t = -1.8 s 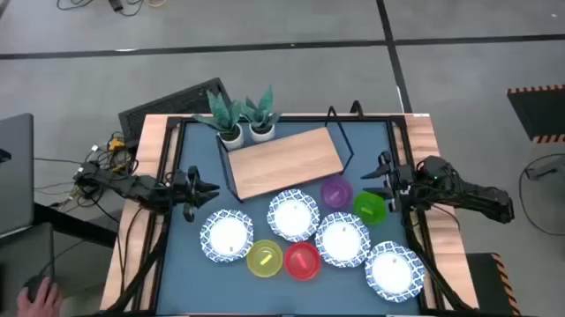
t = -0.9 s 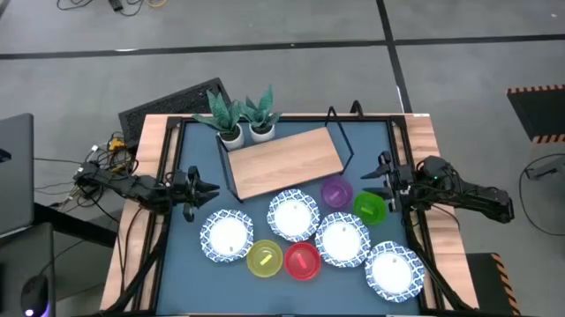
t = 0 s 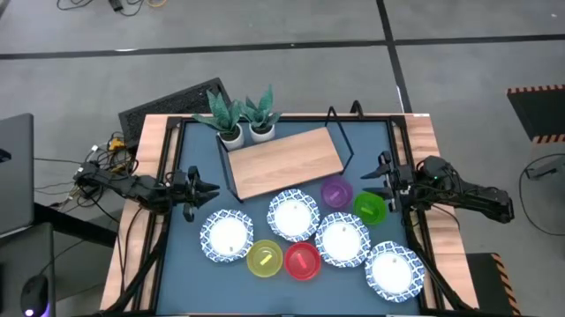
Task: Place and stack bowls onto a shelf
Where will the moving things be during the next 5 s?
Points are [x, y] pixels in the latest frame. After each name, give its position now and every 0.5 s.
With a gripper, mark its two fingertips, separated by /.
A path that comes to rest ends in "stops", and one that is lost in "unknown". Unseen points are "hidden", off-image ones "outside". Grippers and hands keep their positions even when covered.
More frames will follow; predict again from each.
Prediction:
green bowl: [370, 208] [370, 208] [370, 208] [370, 208] [370, 208] [370, 208] [370, 208] [370, 208] [370, 208] [369, 206] [365, 195]
robot's left gripper: [219, 189]/[218, 194] [217, 177]/[217, 179] [213, 169]/[213, 170] [189, 141]/[187, 141] [182, 128]/[181, 127] [184, 125]/[183, 124] [186, 121]/[188, 125] [192, 130]/[197, 135] stops
robot's right gripper: [364, 189]/[361, 178] [364, 189]/[361, 178] [368, 185]/[365, 175] [458, 175]/[454, 160] [473, 170]/[464, 156] [412, 134]/[408, 127] [388, 159]/[395, 152] [372, 193]/[378, 183] [371, 195]/[379, 186] [370, 197]/[378, 191] [371, 191]/[371, 191]

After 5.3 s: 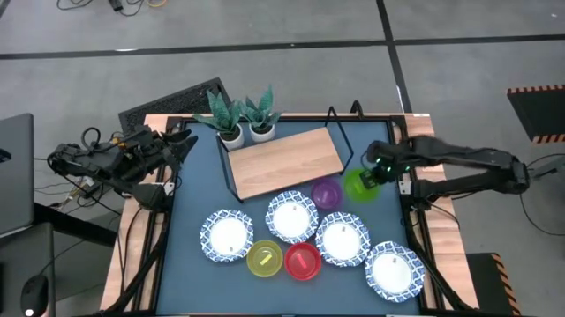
green bowl: [361, 185] [325, 149] [287, 146] [270, 158] [263, 164] [257, 169] [254, 167] stops
robot's right gripper: [372, 181]/[372, 180] [333, 133]/[333, 133] [287, 141]/[288, 141] [277, 148]/[277, 147] [270, 158]/[270, 158] [264, 158]/[264, 157] stops

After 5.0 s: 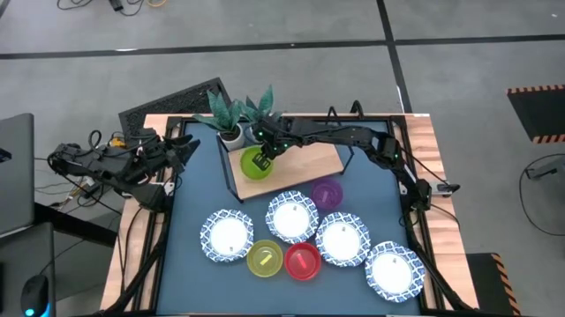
purple bowl: [327, 194] [327, 194] [327, 194] [327, 194] [327, 194] [327, 194] [327, 194] [328, 194] [329, 195] [294, 173] [265, 156]
robot's right gripper: [264, 154]/[264, 153] [263, 155]/[263, 154] [260, 155]/[262, 153] [277, 162]/[282, 153] [331, 156]/[337, 148] [347, 189]/[355, 189] [336, 193]/[343, 191] [339, 200]/[339, 200] [339, 193]/[339, 193] [302, 156]/[302, 156] [269, 151]/[269, 151]

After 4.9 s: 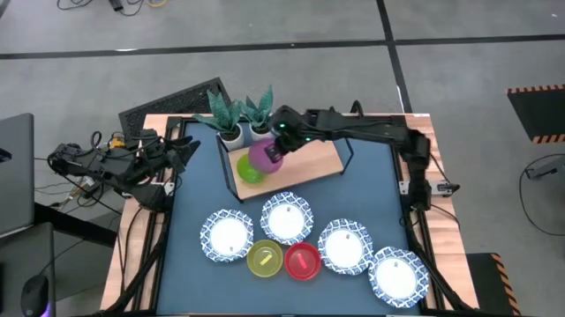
purple bowl: [266, 156] [260, 158] [256, 161] [255, 164] stops
blue and white patterned dish: [287, 218] [287, 218] [287, 218] [287, 218] [287, 218] [287, 218] [292, 217] [294, 192] [295, 161] [296, 139] [295, 149]
robot's right gripper: [274, 149]/[274, 149] [262, 156]/[262, 156] [262, 152]/[263, 151] [257, 152]/[263, 146] [289, 173]/[295, 165] [303, 199]/[310, 193] [306, 215]/[312, 209] [312, 205]/[312, 205] [319, 149]/[319, 149] [312, 136]/[312, 136] [308, 139]/[308, 139]

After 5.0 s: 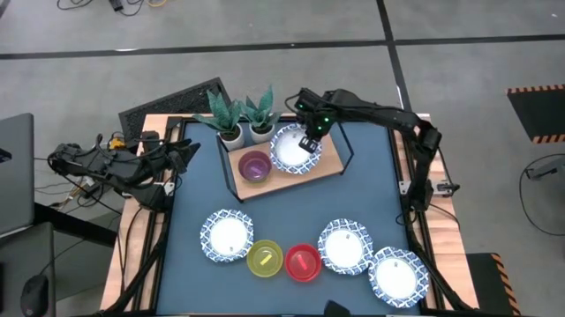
blue and white patterned dish: [345, 247] [345, 247] [345, 247] [345, 247] [345, 247] [345, 246] [345, 244] [345, 241] [322, 187] [301, 153] [297, 147]
robot's right gripper: [308, 139]/[308, 139] [312, 139]/[312, 139] [311, 143]/[314, 137] [308, 144]/[313, 135] [342, 189]/[347, 179] [351, 226]/[356, 218] [354, 229]/[358, 221] [357, 224]/[357, 224] [341, 176]/[341, 176] [315, 132]/[316, 132] [314, 136]/[314, 135]

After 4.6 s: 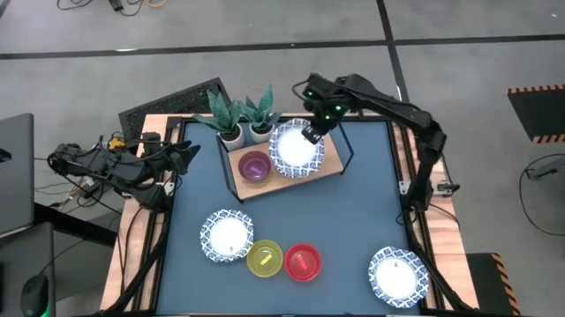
blue and white patterned dish: [398, 277] [398, 277] [398, 277] [398, 277] [398, 277] [398, 277] [398, 277] [398, 277] [397, 277] [392, 276] [386, 274]
robot's right gripper: [314, 134]/[315, 134] [315, 134]/[315, 134] [313, 135]/[313, 135] [312, 137]/[312, 137] [311, 137]/[312, 136] [309, 138]/[313, 133] [325, 158]/[330, 151] [358, 207]/[365, 199] [390, 253]/[394, 244] [396, 255]/[399, 245] [393, 250]/[393, 250]

